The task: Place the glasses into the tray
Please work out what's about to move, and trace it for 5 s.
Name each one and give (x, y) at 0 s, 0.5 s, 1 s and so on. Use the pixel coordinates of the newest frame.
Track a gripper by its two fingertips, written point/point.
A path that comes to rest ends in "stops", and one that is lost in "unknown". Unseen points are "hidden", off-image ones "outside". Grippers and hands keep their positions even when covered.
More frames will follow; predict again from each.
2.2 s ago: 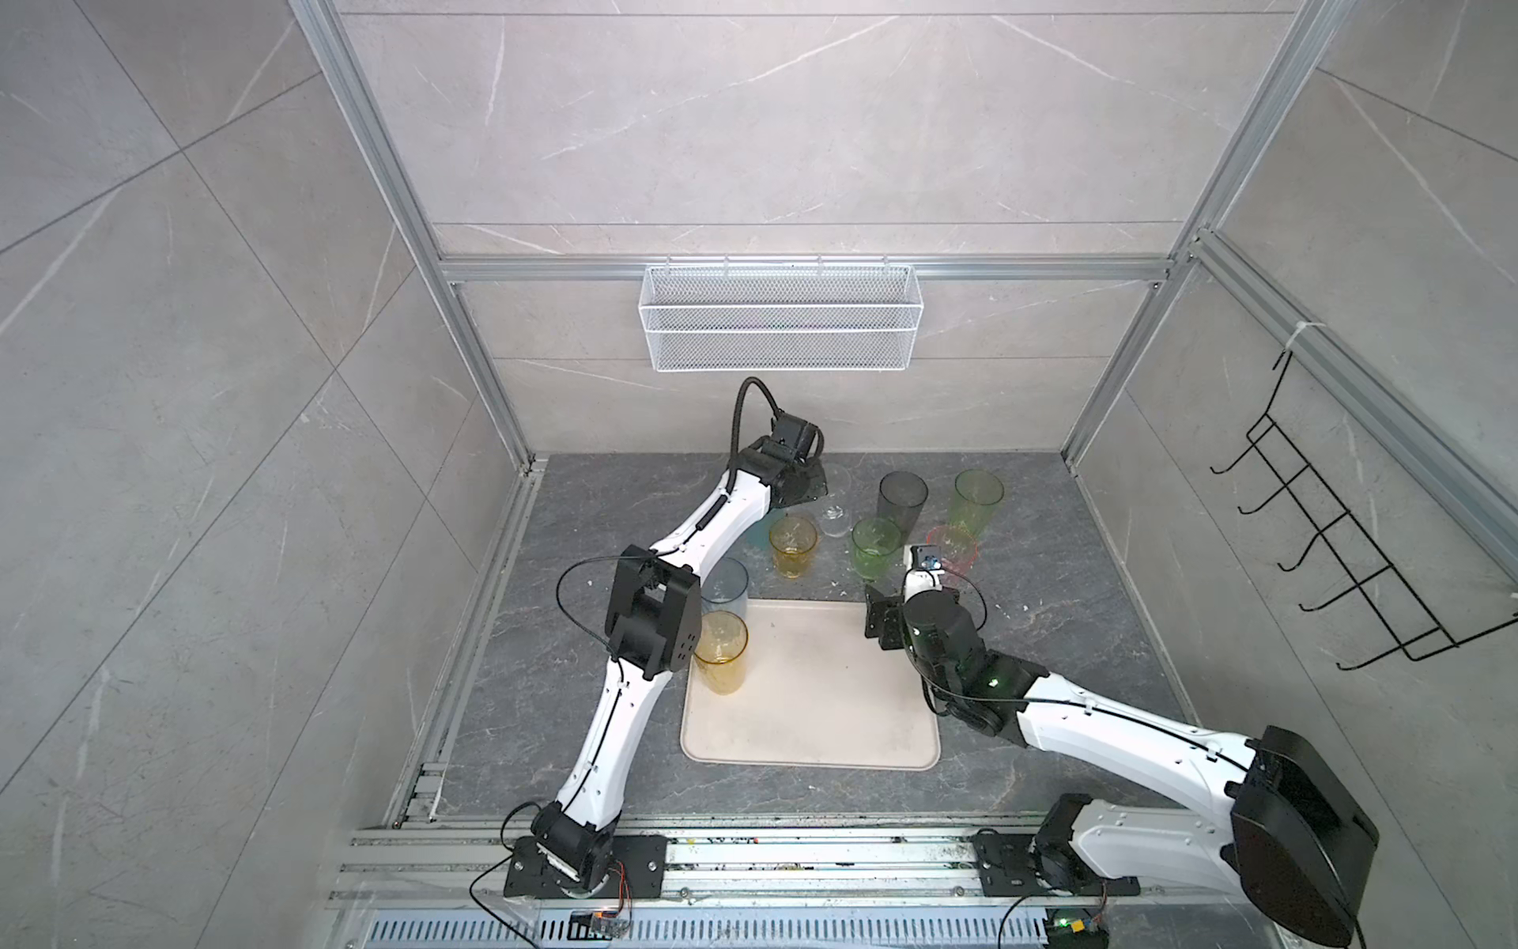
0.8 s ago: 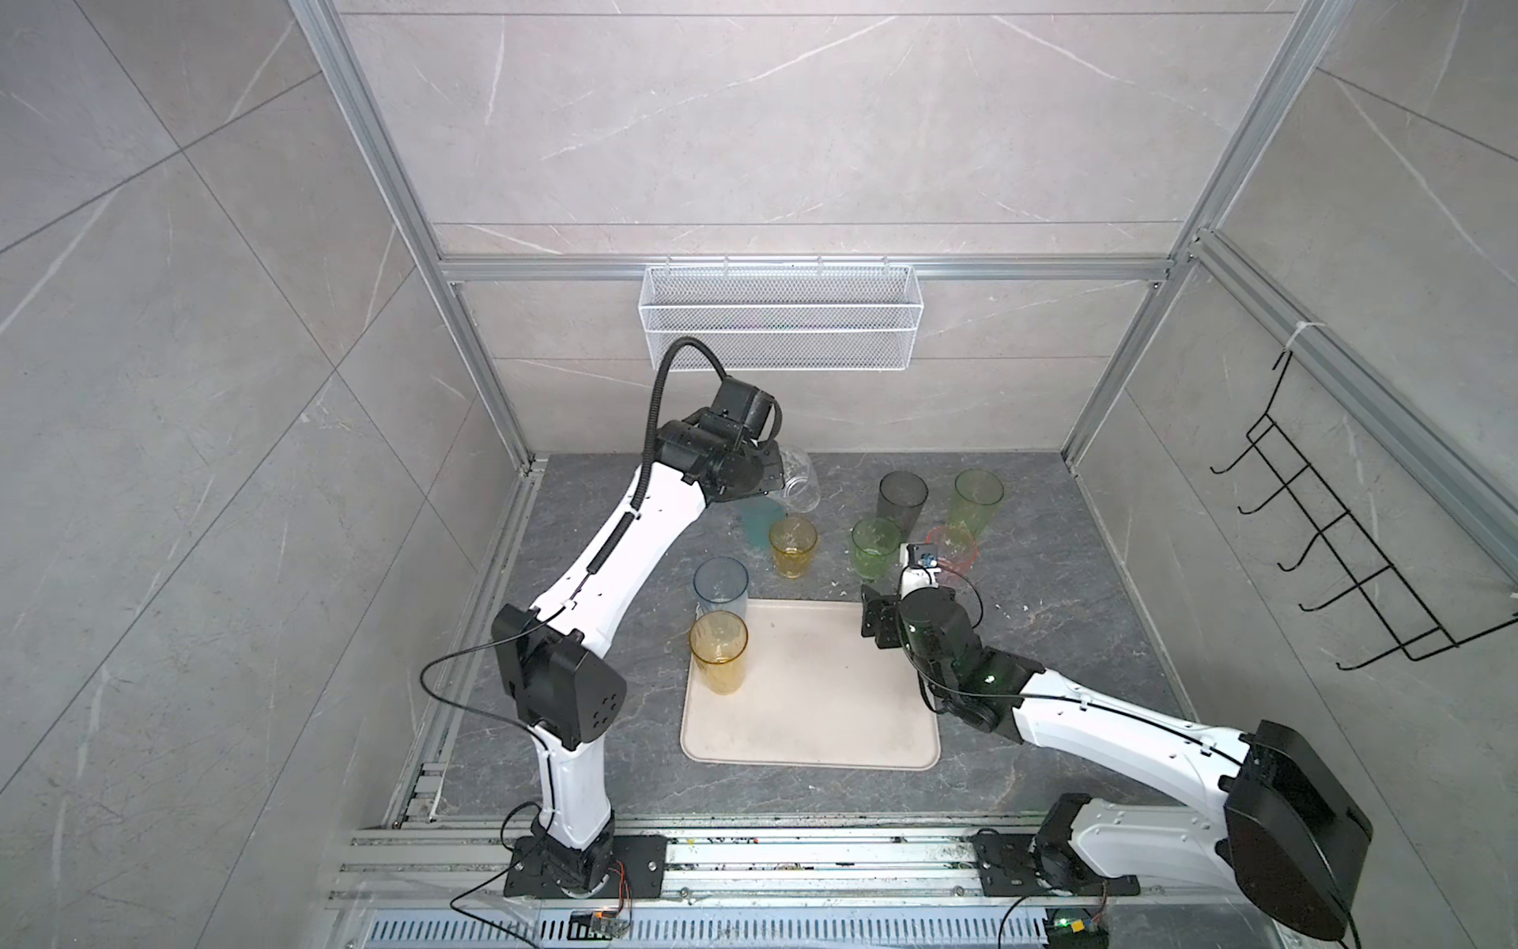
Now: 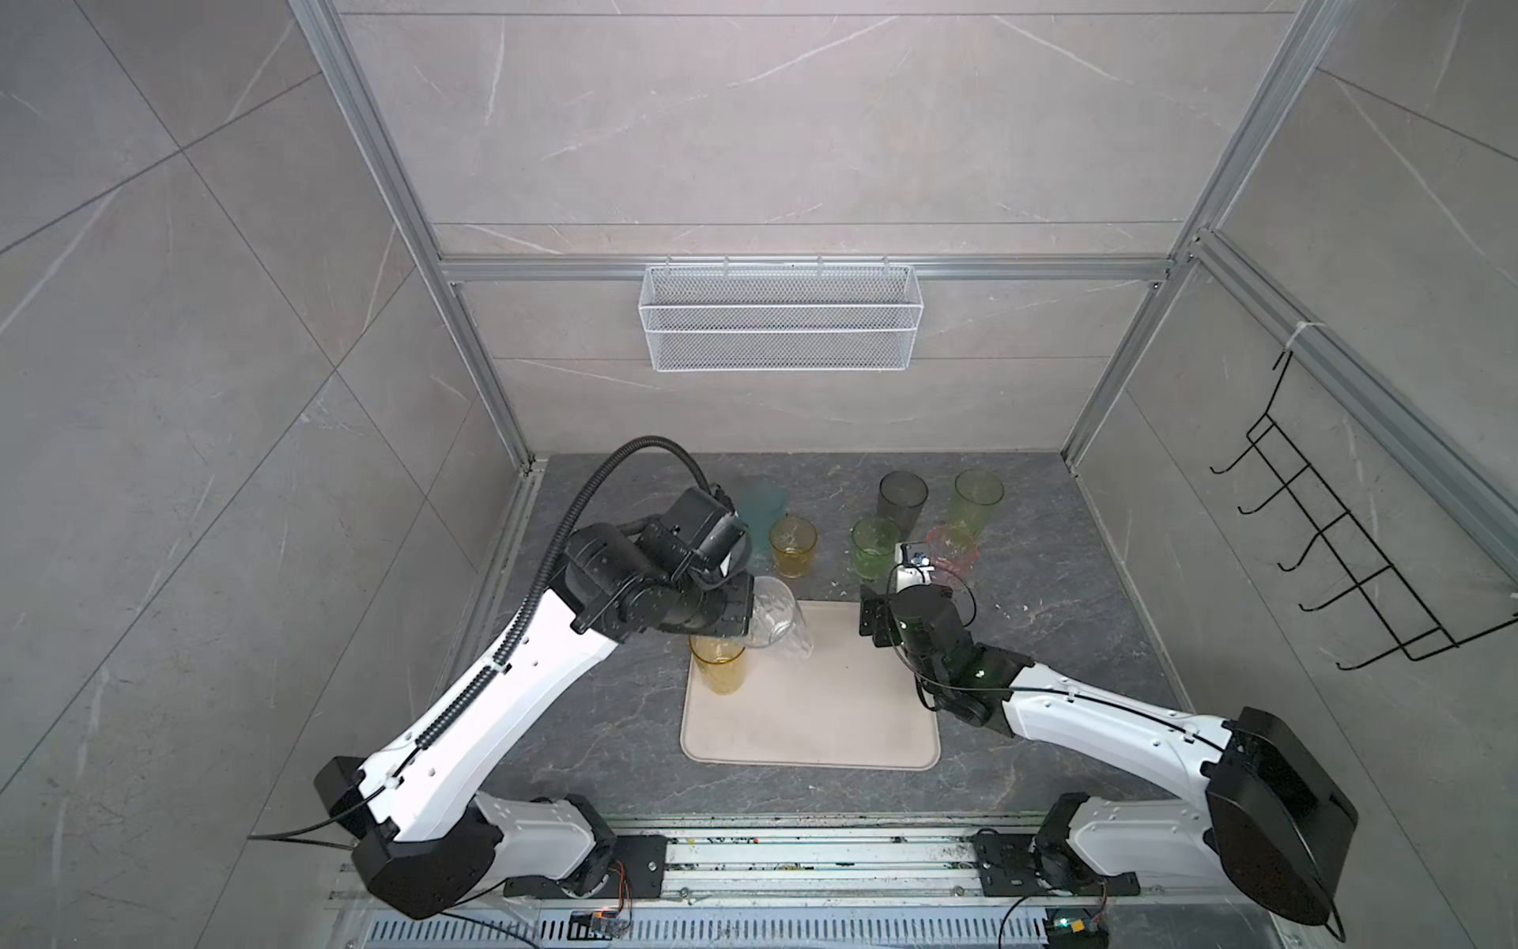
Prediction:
clear glass: (771, 614) (741, 688) (718, 721) (712, 718) (710, 710) stops
robot's left gripper: (734, 612)/(738, 612) (706, 680)/(710, 681) (685, 707)/(689, 708) (679, 705)/(683, 705) (678, 702)/(682, 703) (679, 703)/(683, 703) (674, 700)/(691, 701) (664, 683)/(707, 684) (613, 635)/(684, 626) (581, 629)/(653, 621) (574, 626)/(647, 617)
robot's right gripper: (862, 588)/(913, 584) (857, 591)/(908, 585) (854, 590)/(905, 585) (854, 591)/(905, 585) (855, 593)/(905, 587) (855, 593)/(905, 587) (854, 594)/(905, 588) (853, 593)/(904, 586) (856, 582)/(907, 576) (885, 522)/(939, 528) (899, 488)/(946, 502)

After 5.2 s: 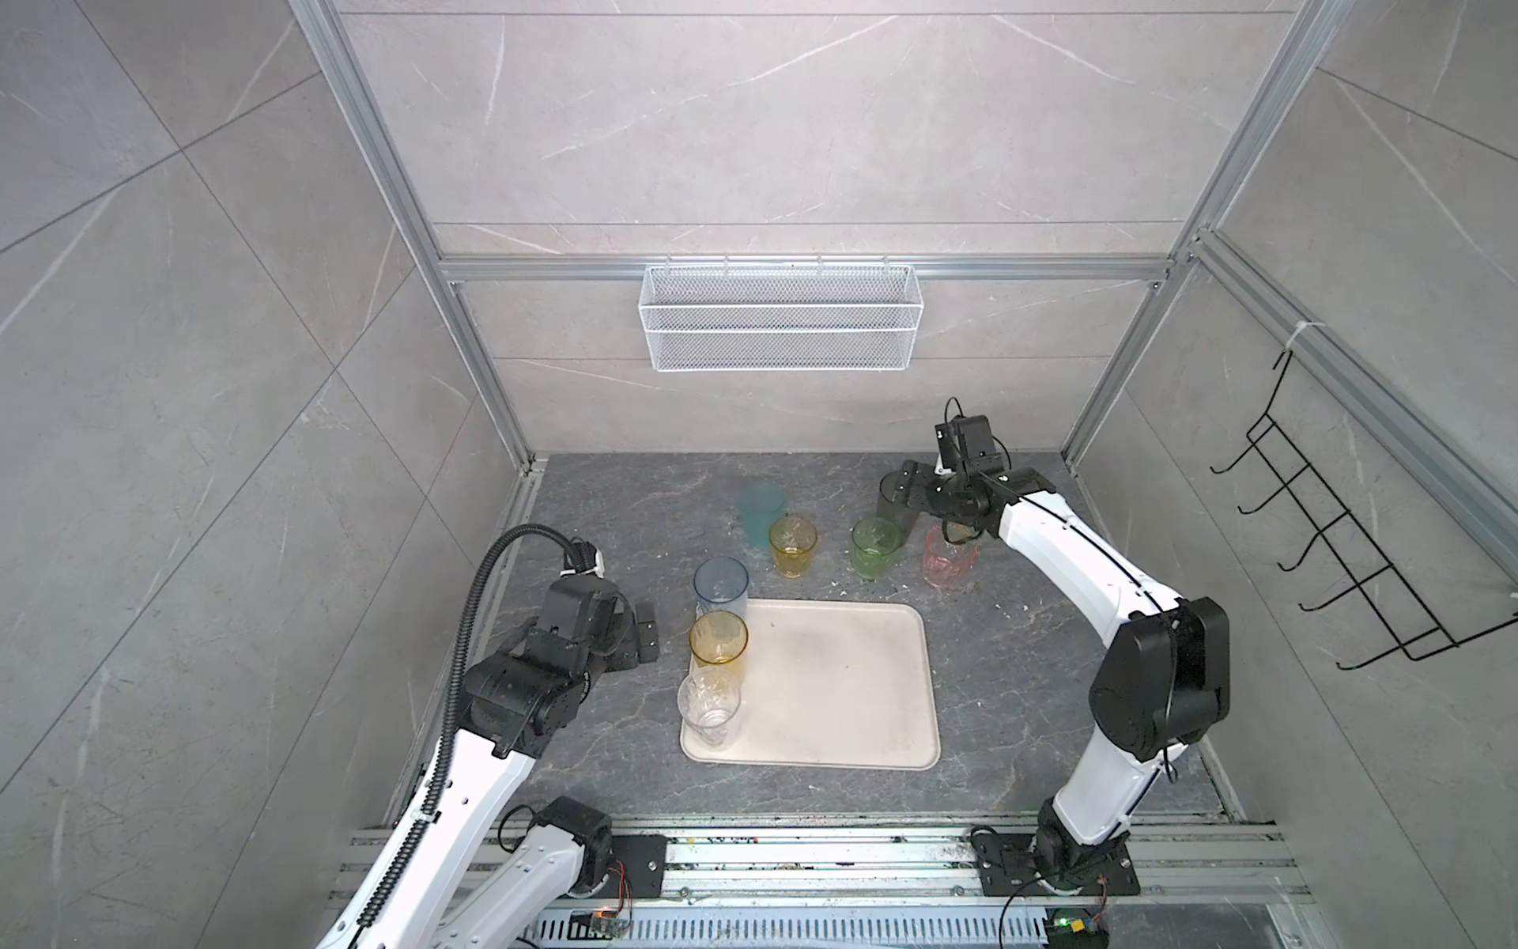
dark grey glass: (899, 505) (899, 505) (899, 505) (899, 505) (899, 505) (897, 504) (895, 499) (899, 486) (894, 485) (865, 517) (846, 573)
robot's right gripper: (897, 485)/(943, 499) (898, 480)/(938, 493) (901, 485)/(935, 496) (908, 488)/(931, 495) (910, 485)/(929, 491) (913, 489)/(923, 492) (919, 493)/(921, 493) (930, 483)/(932, 483) (935, 467)/(938, 467) (899, 501)/(902, 501) (873, 558)/(875, 557)

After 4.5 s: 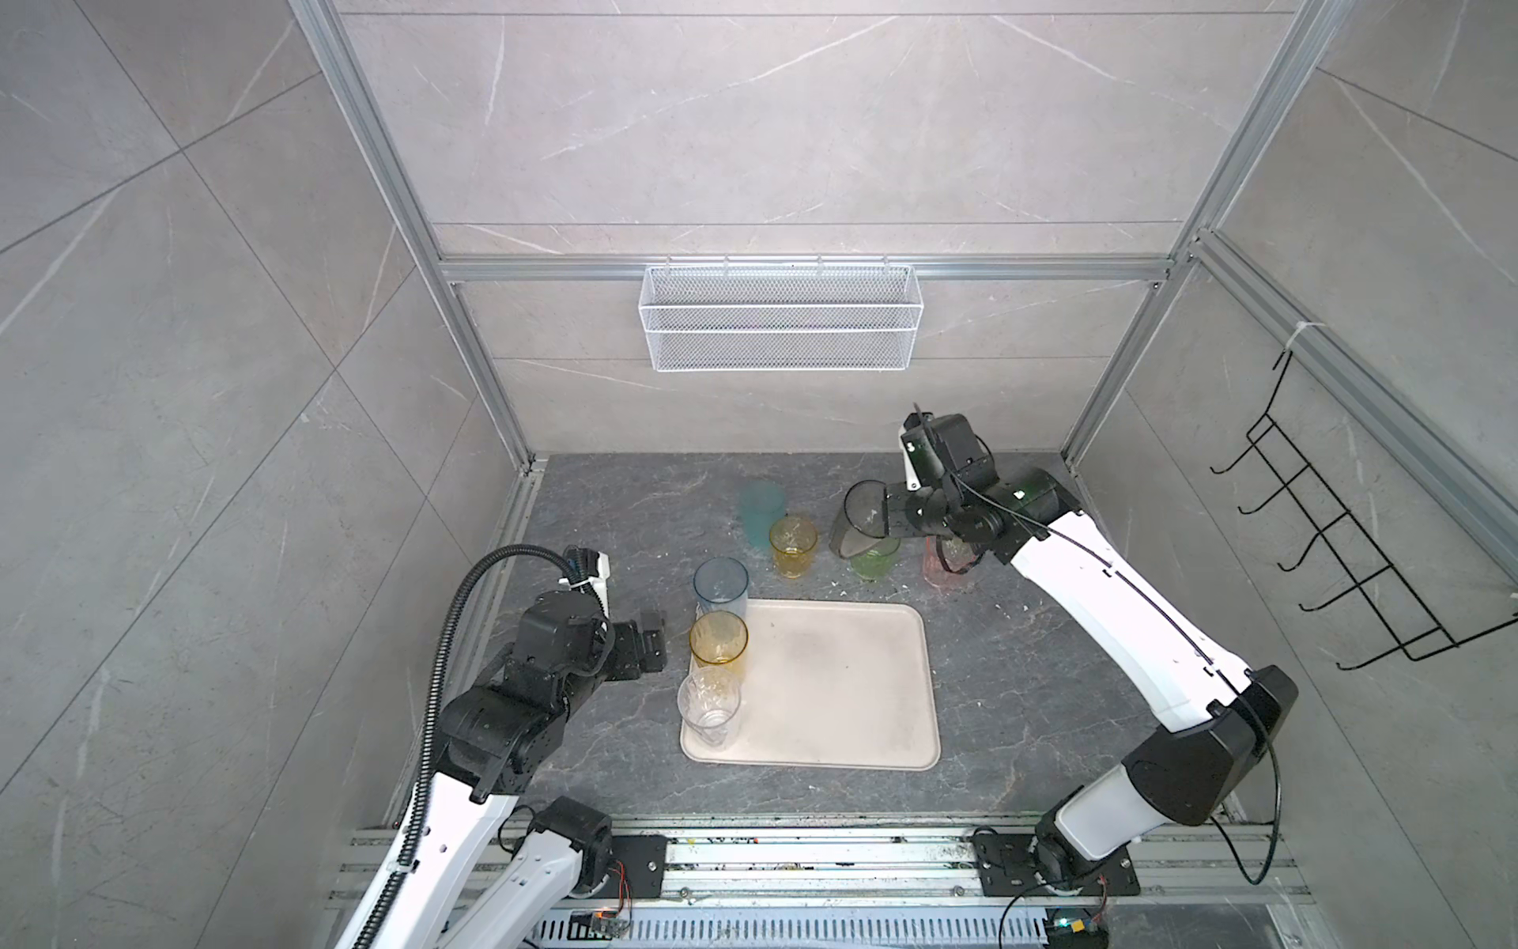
dark grey glass: (863, 520) (844, 574) (821, 598) stops
robot's right gripper: (896, 506)/(899, 506) (870, 559)/(872, 559) (846, 579)/(848, 579) (842, 585)/(844, 584) (841, 581)/(842, 581) (838, 580)/(840, 580) (828, 573)/(846, 569) (815, 534)/(842, 529) (789, 490)/(819, 487) (772, 478)/(801, 476) (772, 491)/(801, 489)

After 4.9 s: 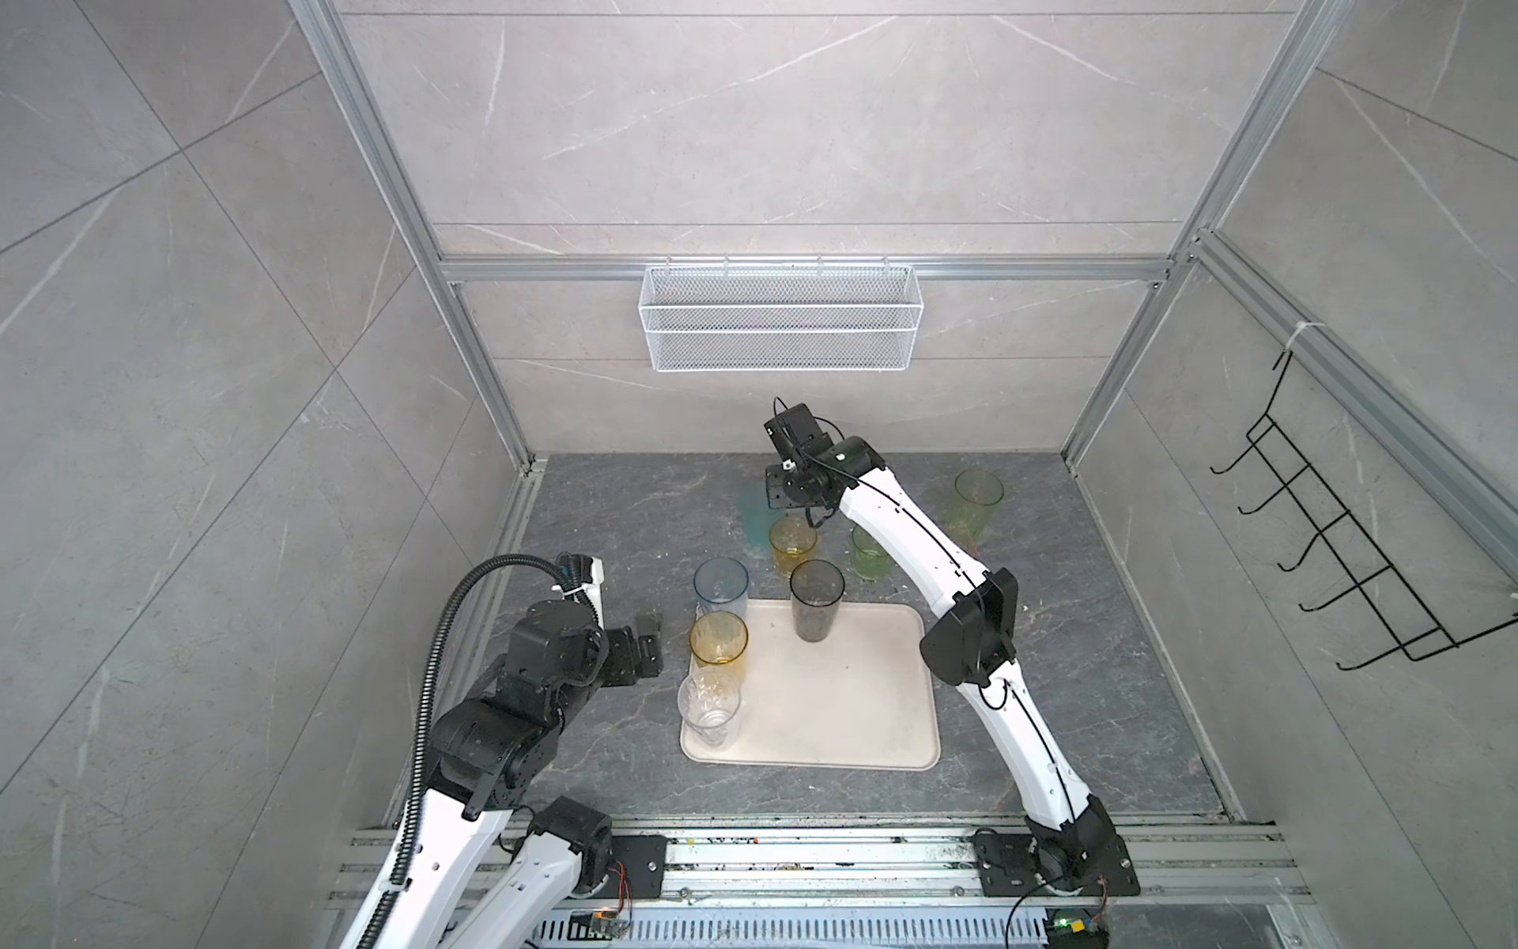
teal glass: (761, 512) (761, 512) (761, 512) (761, 512) (760, 510) (757, 501) (761, 479) (783, 458) (842, 493) (894, 536) (911, 595)
robot's right gripper: (772, 490)/(801, 488) (770, 500)/(797, 500) (768, 502)/(792, 502) (769, 503)/(788, 504) (773, 502)/(783, 503) (777, 502)/(780, 502) (784, 476)/(787, 476) (810, 456)/(813, 456) (875, 490)/(878, 490) (931, 532)/(934, 532) (941, 589)/(944, 588)

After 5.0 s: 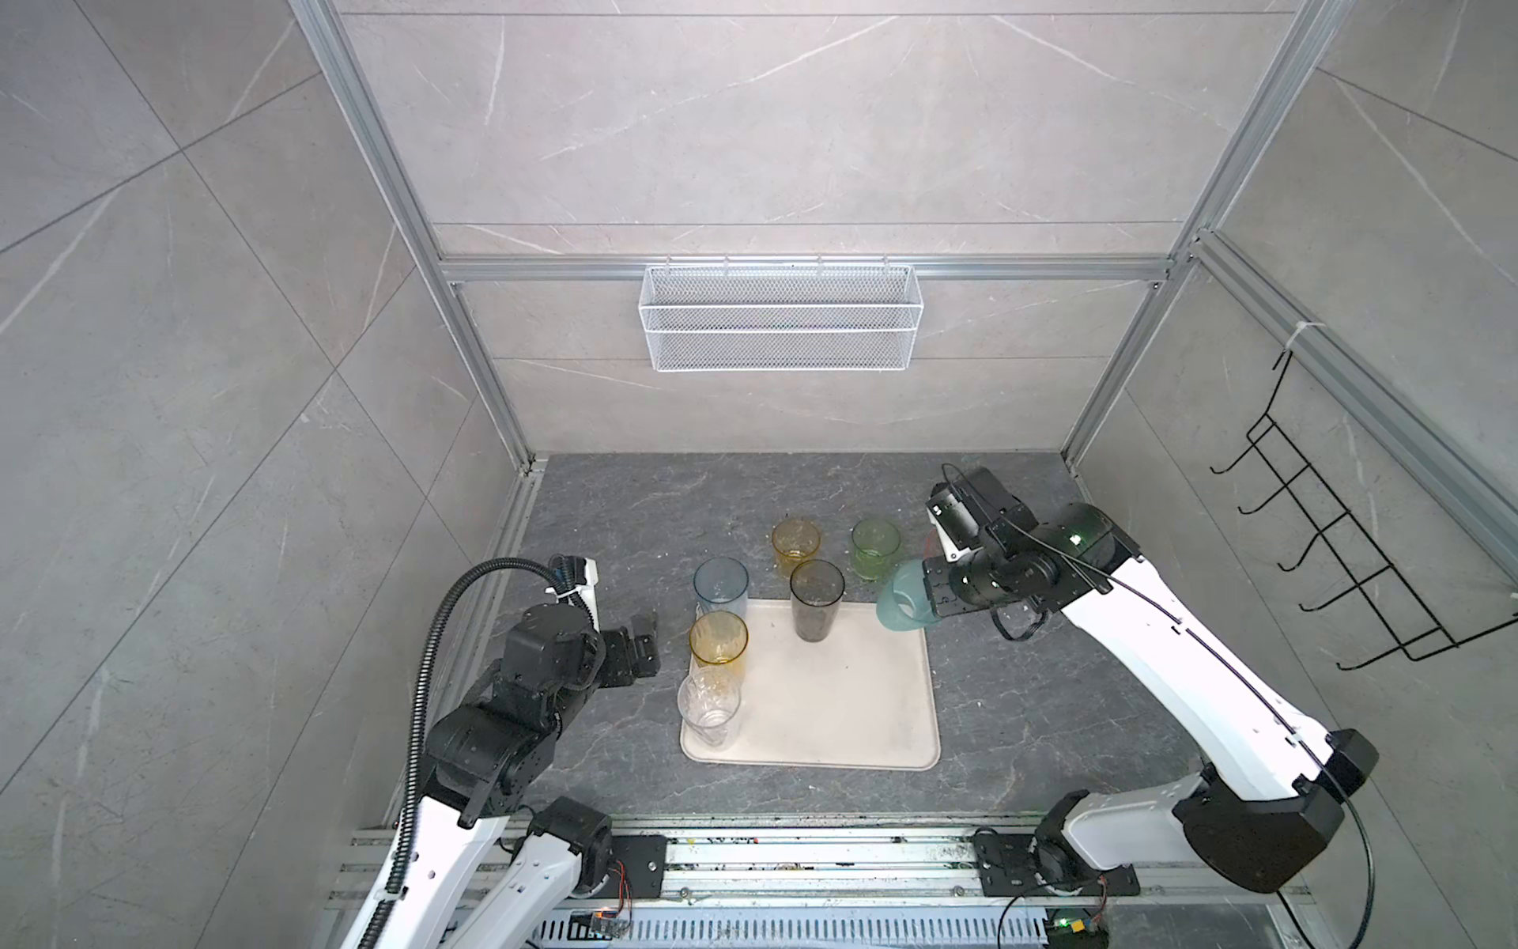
teal glass: (911, 595) (899, 639) (870, 657) (848, 664) (835, 666) (825, 662) (820, 659) stops
robot's right gripper: (941, 589)/(944, 588) (926, 635)/(929, 635) (890, 652)/(892, 652) (870, 658)/(872, 657) (857, 660)/(860, 659) (848, 655)/(850, 654) (842, 650)/(844, 650) (838, 650)/(846, 648) (828, 640)/(844, 637) (833, 619)/(861, 614) (853, 555)/(900, 550)

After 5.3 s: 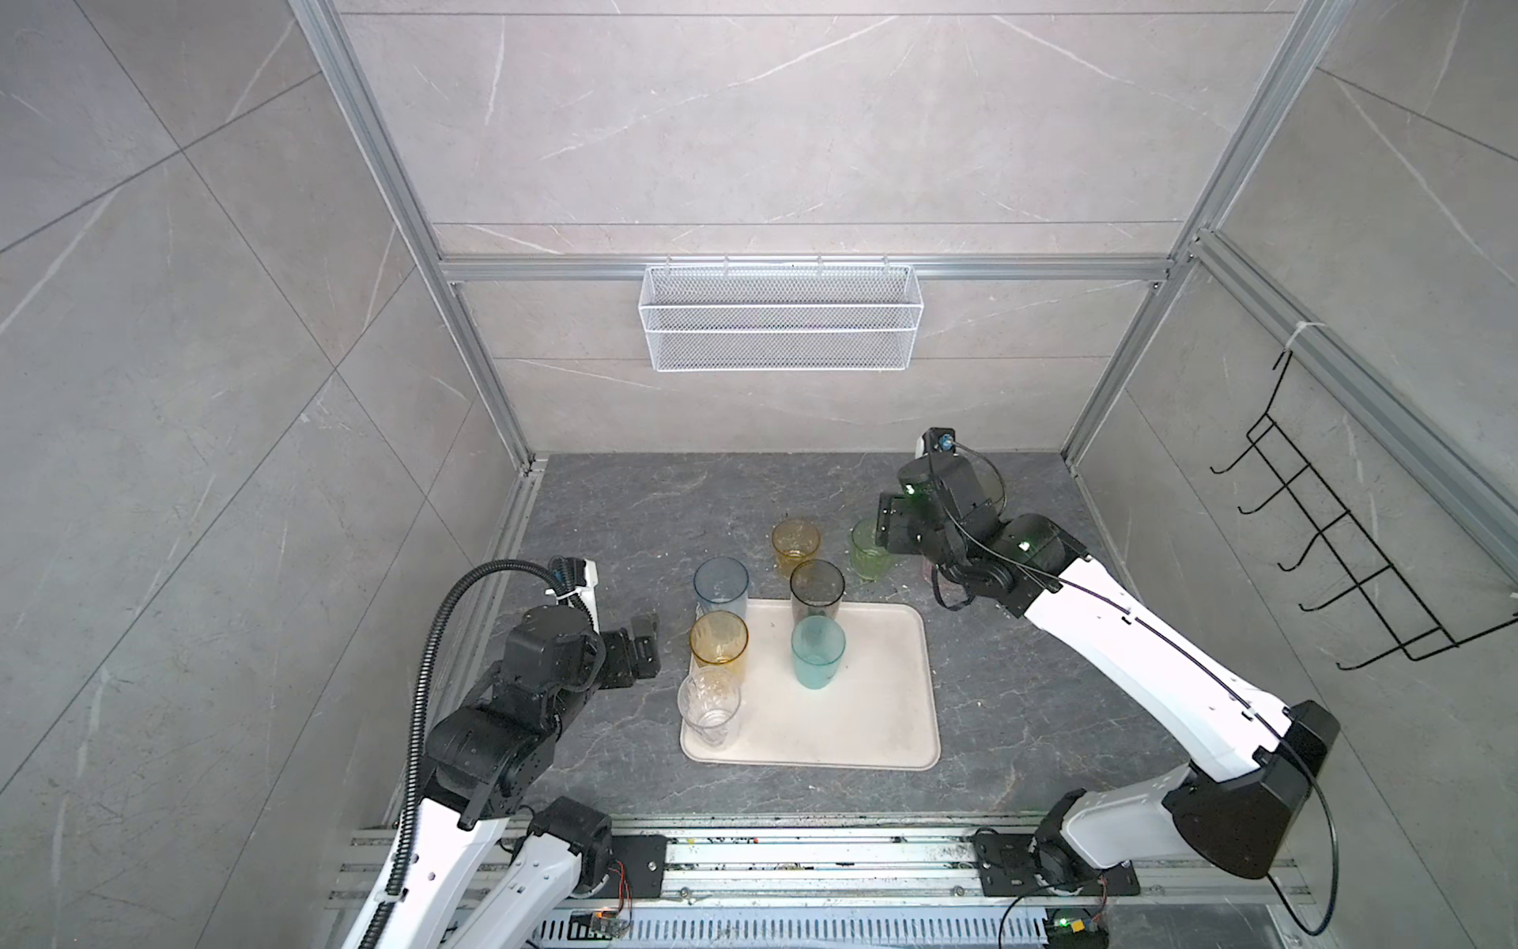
robot's right gripper: (882, 506)/(932, 508) (923, 481)/(977, 493) (947, 478)/(995, 498) (976, 484)/(1019, 511) (979, 477)/(1016, 504) (975, 485)/(1006, 508) (976, 490)/(999, 506) (978, 492)/(996, 505) (982, 494)/(993, 502) stops

